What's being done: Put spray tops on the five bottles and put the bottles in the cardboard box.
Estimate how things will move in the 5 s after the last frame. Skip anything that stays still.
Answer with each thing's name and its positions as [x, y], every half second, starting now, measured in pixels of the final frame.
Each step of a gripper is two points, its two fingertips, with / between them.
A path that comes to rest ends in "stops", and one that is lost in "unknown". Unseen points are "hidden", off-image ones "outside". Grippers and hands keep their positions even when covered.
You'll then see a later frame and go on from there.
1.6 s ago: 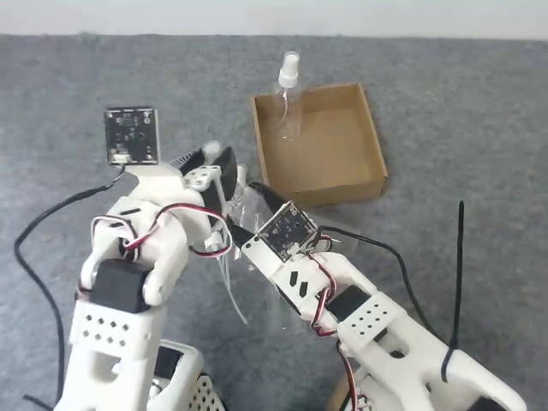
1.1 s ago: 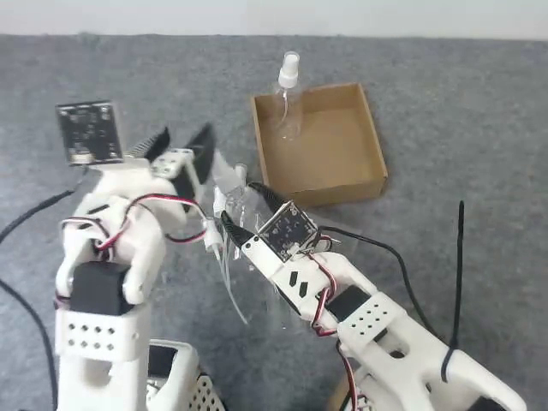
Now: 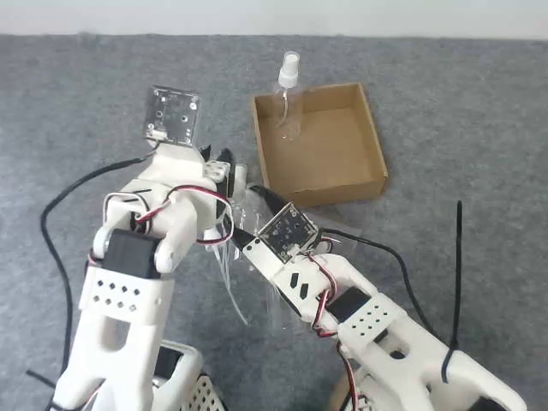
clear plastic bottle: [253, 217] [253, 217] [252, 217] [270, 190] [264, 150] [254, 158] [282, 150] [342, 82] [340, 88] [338, 93] [338, 97]
white spray top: [229, 177] [230, 178] [232, 178] [259, 145] [254, 101] [243, 110] [284, 109] [351, 56] [350, 56] [347, 60] [347, 64]
left gripper: [210, 146]/[226, 149] [195, 144]/[211, 147] [180, 143]/[196, 145] [169, 156]/[191, 158] [194, 190]/[241, 202] [204, 198]/[260, 218] [204, 198]/[259, 215] [177, 190]/[201, 192] [176, 188]/[196, 188] stops
right gripper: [224, 213]/[250, 187] [225, 213]/[250, 186] [225, 213]/[251, 185] [243, 182]/[277, 161] [238, 141]/[274, 123] [227, 156]/[263, 134] [257, 145]/[295, 127] [323, 69]/[360, 63] [325, 71]/[360, 68] [324, 76]/[359, 73] [324, 80]/[358, 76]

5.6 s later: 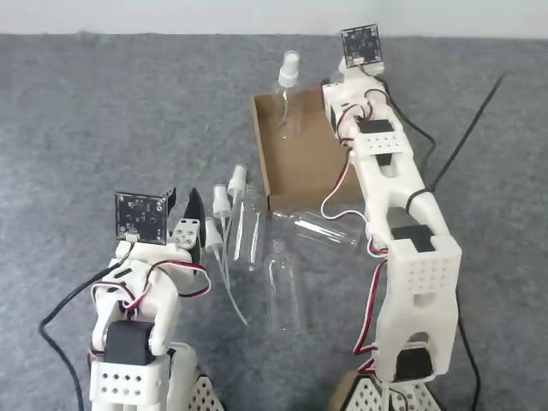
right gripper: [324, 80]/[360, 77] [329, 79]/[368, 74] [330, 79]/[373, 74] [330, 79]/[375, 74] [330, 79]/[389, 72] [332, 75]/[392, 69] [337, 57]/[406, 50] [345, 56]/[416, 48] [346, 131]/[397, 115] [306, 221]/[332, 187] [310, 237]/[329, 204]

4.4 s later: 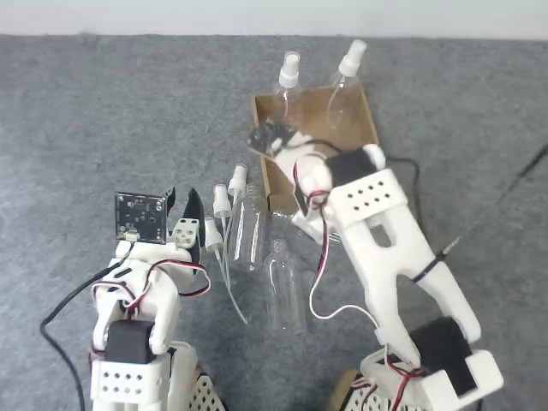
clear plastic bottle: [319, 229] [319, 229] [329, 230] [354, 232] [427, 232] [478, 235] [485, 238] stops
white spray top: [219, 254] [219, 254] [219, 254] [219, 254] [219, 254] [219, 254] [212, 254] [199, 253] [186, 253] [181, 253] [180, 253]
left gripper: [175, 187]/[193, 187] [174, 187]/[193, 187] [174, 187]/[193, 187] [174, 187]/[193, 187] [177, 188]/[197, 189] [186, 210]/[208, 211] [188, 224]/[213, 225] [185, 224]/[210, 225] [182, 224]/[206, 226] [178, 224]/[200, 226] [177, 224]/[200, 226]
right gripper: [305, 218]/[333, 183] [309, 234]/[329, 201] [323, 245]/[340, 215] [352, 251]/[372, 223] [421, 258]/[448, 233] [470, 265]/[499, 241] [476, 268]/[505, 244] stops

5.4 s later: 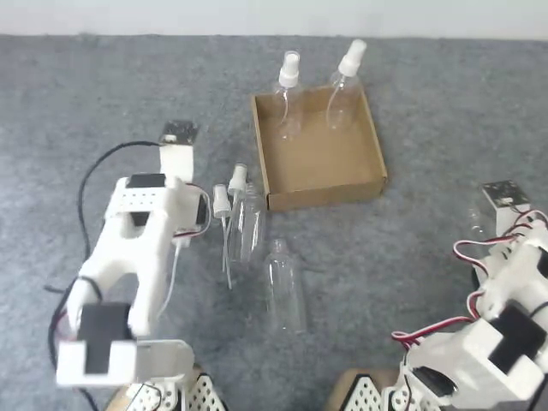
clear plastic bottle: [487, 240] hidden hidden hidden hidden hidden [248, 235] stops
white spray top: [177, 252] [175, 254] [173, 256] [173, 257] [167, 223] [159, 180] [151, 137] [165, 115] [173, 115] [179, 123] [186, 142]
left gripper: [175, 220]/[197, 222] [171, 218]/[193, 219] [167, 216]/[189, 217] [166, 216]/[188, 217] [153, 184]/[176, 181] [137, 144]/[160, 136] [121, 105]/[144, 92] [136, 85]/[159, 73] [147, 86]/[169, 74] [154, 95]/[176, 83] [161, 114]/[181, 104]
right gripper: [475, 271]/[505, 247] [469, 248]/[499, 228] [463, 225]/[493, 208] [459, 224]/[489, 207] [396, 228]/[425, 208] [317, 232]/[345, 208] [239, 236]/[266, 208] [222, 239]/[249, 209] stops

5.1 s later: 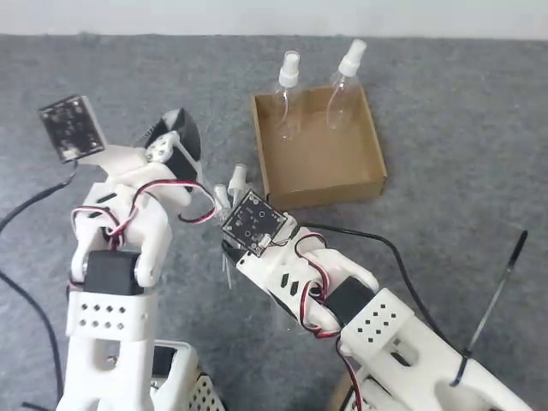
clear plastic bottle: [248, 237] [253, 222] [258, 219] [264, 216] [263, 212] [263, 213] [262, 213] [275, 170] [284, 132] [260, 160] [309, 131]
white spray top: [188, 146] [220, 163] [230, 169] [240, 174] [244, 168] [246, 170] [244, 168] [261, 121] [273, 82] [251, 114] [309, 91]
left gripper: [162, 118]/[182, 108] [200, 137]/[223, 132] [212, 146]/[235, 143] [223, 155]/[247, 154] [198, 133]/[241, 135] [186, 133]/[231, 135] [171, 140]/[215, 140] [184, 164]/[230, 168] [202, 186]/[251, 198] [212, 188]/[263, 211] [191, 180]/[237, 188]
right gripper: [223, 241]/[251, 211] [218, 220]/[248, 191] [228, 220]/[254, 188] [238, 219]/[260, 185] [231, 199]/[265, 178] [229, 195]/[266, 178] [229, 195]/[266, 177] [246, 158]/[286, 141] [258, 125]/[299, 110] [230, 148]/[273, 130] [283, 117]/[325, 106]

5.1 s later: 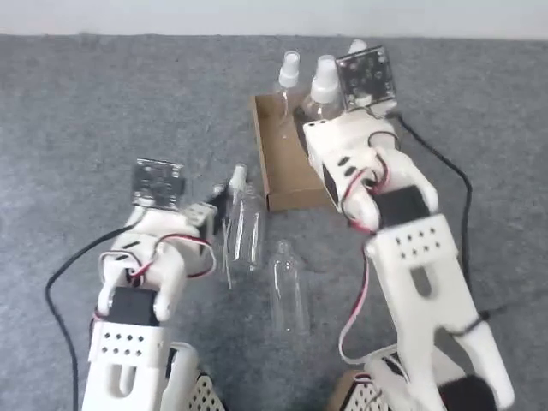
clear plastic bottle: [322, 122] [309, 125] [294, 134] [290, 140] [290, 140] [290, 143] stops
white spray top: [325, 83] [312, 84] [296, 96] [289, 102] [289, 102] [289, 105] [289, 105] [292, 105] stops
left gripper: [185, 178]/[230, 182] [151, 170]/[157, 170] stops
right gripper: [297, 108]/[339, 99] [289, 110]/[327, 103] [273, 118]/[311, 111] [270, 124]/[307, 116] [270, 124]/[307, 116] [271, 125]/[307, 118] [270, 124]/[308, 118] [271, 123]/[315, 117] [273, 122]/[324, 115] [272, 125]/[328, 115] [271, 128]/[332, 116]

